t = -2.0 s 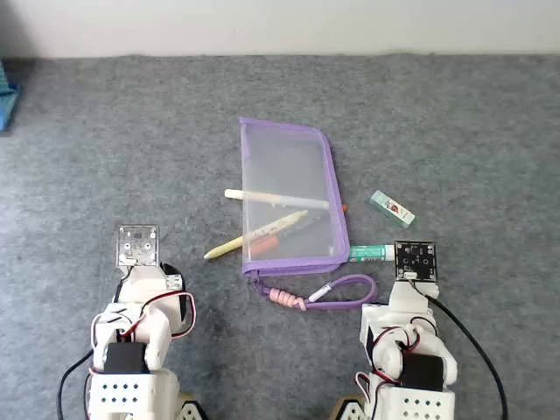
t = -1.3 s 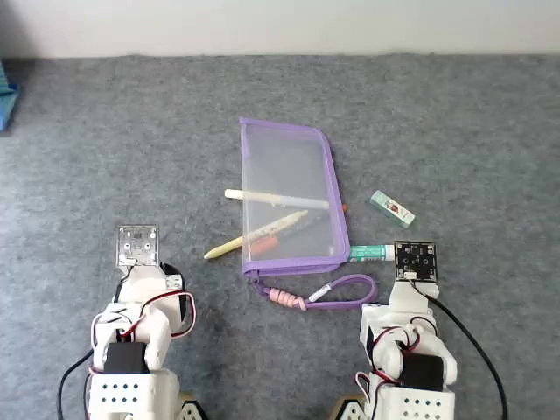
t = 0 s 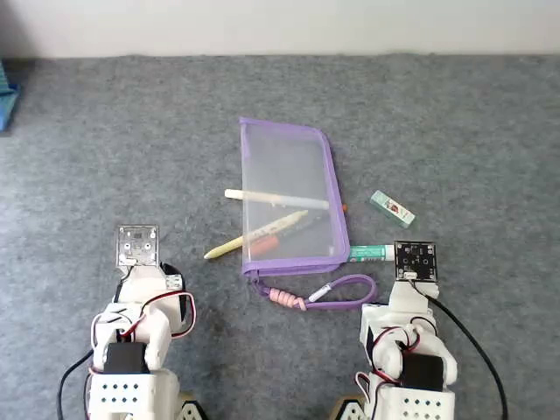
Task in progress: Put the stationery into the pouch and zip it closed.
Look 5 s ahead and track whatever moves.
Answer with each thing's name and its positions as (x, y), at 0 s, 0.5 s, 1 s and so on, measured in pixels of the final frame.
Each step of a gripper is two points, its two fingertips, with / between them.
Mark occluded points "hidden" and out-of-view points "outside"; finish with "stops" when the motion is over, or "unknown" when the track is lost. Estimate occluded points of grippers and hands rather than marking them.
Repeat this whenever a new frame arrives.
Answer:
left gripper: (152, 267)/(162, 263) (152, 267)/(162, 263) (152, 267)/(162, 263) (152, 267)/(162, 263) (152, 267)/(162, 263) (152, 267)/(162, 263) (152, 267)/(162, 263) (161, 266)/(170, 263) (181, 263)/(190, 263) (177, 241)/(236, 249) (196, 237)/(271, 258)
right gripper: (385, 304)/(394, 304) (385, 302)/(396, 304) (367, 276)/(393, 274) (301, 298)/(327, 278) (285, 305)/(307, 285) (287, 299)/(299, 289) (280, 283)/(290, 275) (287, 270)/(297, 262) (302, 259)/(312, 251) stops

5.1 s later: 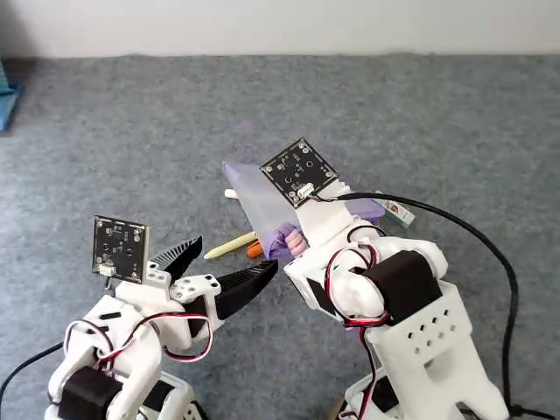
purple mesh zipper pouch: (299, 204) (300, 208) (295, 202) (293, 206) (301, 213) (312, 216) (322, 217) (296, 208) (269, 199) (242, 199) (213, 209)
left gripper: (201, 237)/(277, 262) (214, 231)/(286, 255) (220, 232)/(248, 240) (222, 232)/(229, 234) (223, 232)/(230, 234) (226, 231)/(242, 237) (229, 227)/(262, 241) (214, 223)/(238, 236) (199, 218)/(213, 230) (179, 220)/(188, 230) (153, 232)/(161, 238)
right gripper: (301, 256)/(312, 248) (308, 270)/(320, 261) (308, 272)/(320, 263) (333, 266)/(344, 257) (389, 255)/(401, 247) (419, 255)/(430, 247) (423, 252)/(434, 245) (408, 237)/(422, 230) (393, 222)/(409, 215) (379, 216)/(399, 209) (367, 225)/(394, 217)

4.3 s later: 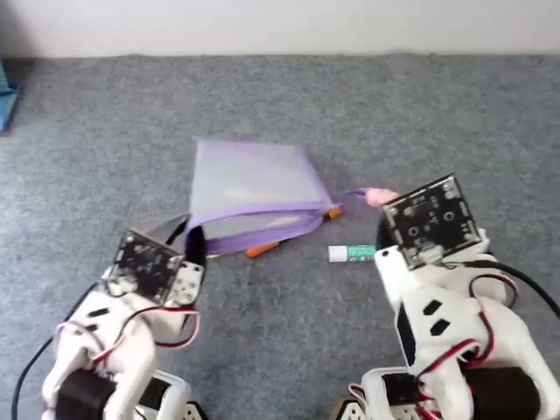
purple mesh zipper pouch: (254, 194) (225, 205) (195, 216) (166, 227) stops
green and white glue stick: (362, 253) (362, 253) (362, 253) (362, 253) (363, 253) (364, 253) (365, 253) (316, 234) (216, 215) (147, 213) (163, 230)
left gripper: (190, 215)/(199, 227) (164, 227)/(172, 234) (137, 239)/(146, 242) (111, 250)/(119, 250) stops
right gripper: (384, 213)/(402, 206) (372, 221)/(396, 214) (360, 230)/(391, 223) (347, 239)/(385, 231) (347, 243)/(377, 233) (347, 246)/(369, 234) (347, 250)/(361, 236) (298, 230)/(317, 213) (188, 214)/(217, 190) (118, 211)/(144, 188) (138, 230)/(163, 208)

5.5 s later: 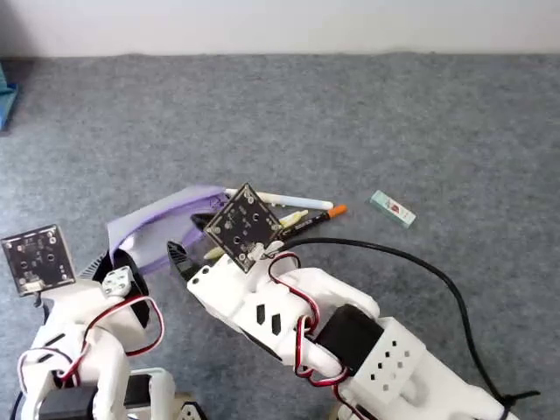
purple mesh zipper pouch: (165, 228) (165, 228) (165, 228) (166, 229) (167, 230) (167, 230) (167, 230) (164, 227) (159, 207) stops
mint green eraser: (393, 209) hidden hidden (393, 209) (392, 212) (389, 205) (368, 215) (287, 203) (176, 172) (151, 192) hidden
left gripper: (109, 249)/(117, 249) (110, 249)/(118, 249) (110, 249)/(118, 249) (108, 250)/(116, 249) (107, 251)/(115, 249) (107, 251)/(115, 249) (107, 251)/(115, 249) (103, 249)/(111, 247) (100, 232)/(108, 228) (102, 227)/(110, 223) (102, 227)/(110, 222)
right gripper: (170, 242)/(193, 217) (305, 222)/(338, 211) (360, 208)/(399, 199) (366, 205)/(397, 194) (372, 208)/(392, 198) (372, 196)/(389, 189) (353, 194)/(372, 188) (264, 185)/(291, 178) (150, 162)/(178, 148) (127, 186)/(149, 169) (133, 179)/(160, 153)

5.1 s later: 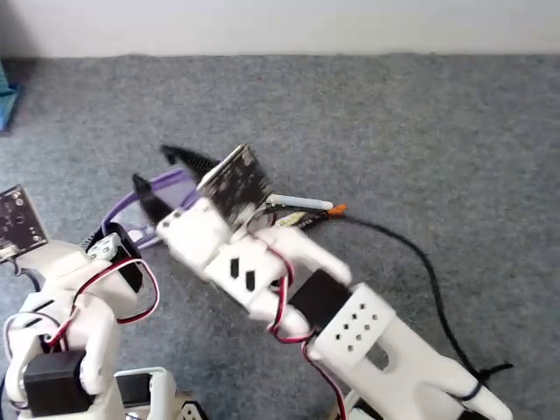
purple mesh zipper pouch: (158, 204) (150, 213) (143, 220) stops
green and white glue stick: (139, 234) (137, 240) (135, 245) (135, 245) (135, 245) (135, 245) (135, 245) (135, 245) hidden hidden hidden
cream and pale blue pen: (278, 199) (278, 199) (278, 201) (278, 206) (278, 211) (305, 181) (306, 119) (289, 173) (214, 180) (135, 155) (138, 174)
yellow click pen: (256, 234) (256, 234) (257, 236) (259, 243) (261, 250) (261, 250) (261, 250) (261, 250) hidden hidden (261, 250)
orange and black marker: (297, 230) (297, 230) (298, 233) (303, 246) (309, 259) (316, 276) stops
left gripper: (102, 227)/(110, 222) (92, 245)/(100, 239) (83, 259)/(91, 253) (83, 259)/(91, 253) (83, 259)/(91, 253) (83, 259)/(91, 253) (83, 259)/(91, 253) (83, 259)/(91, 253) (84, 246)/(92, 240) (85, 235)/(94, 229) (86, 233)/(95, 228)
right gripper: (135, 176)/(163, 148) (218, 184)/(248, 165) (281, 192)/(311, 180) (264, 196)/(284, 185) (248, 199)/(257, 190) (280, 159)/(291, 150) (277, 90)/(291, 81) (254, 138)/(275, 125) (173, 155)/(198, 140) (88, 127)/(113, 110) (91, 138)/(118, 115)

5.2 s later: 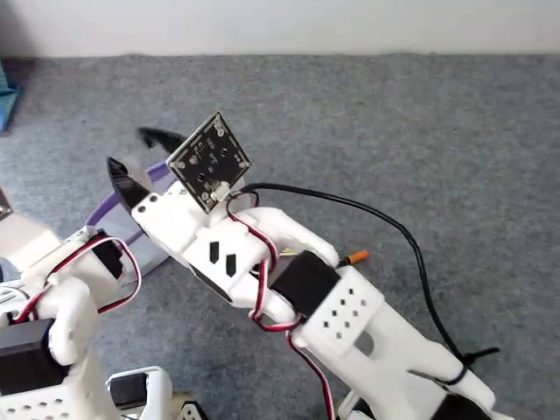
orange and black marker: (316, 276) (316, 276) (316, 276) (316, 276) (326, 290) (328, 281) (260, 223) (176, 155) hidden hidden hidden
right gripper: (109, 158)/(139, 130) (237, 174)/(272, 156) (316, 226)/(354, 219) (337, 253)/(372, 252) (345, 257)/(362, 260) (343, 237)/(357, 241) (265, 182)/(287, 179) (170, 119)/(200, 108) (131, 134)/(167, 106) (152, 150)/(198, 105) (294, 214)/(334, 200)

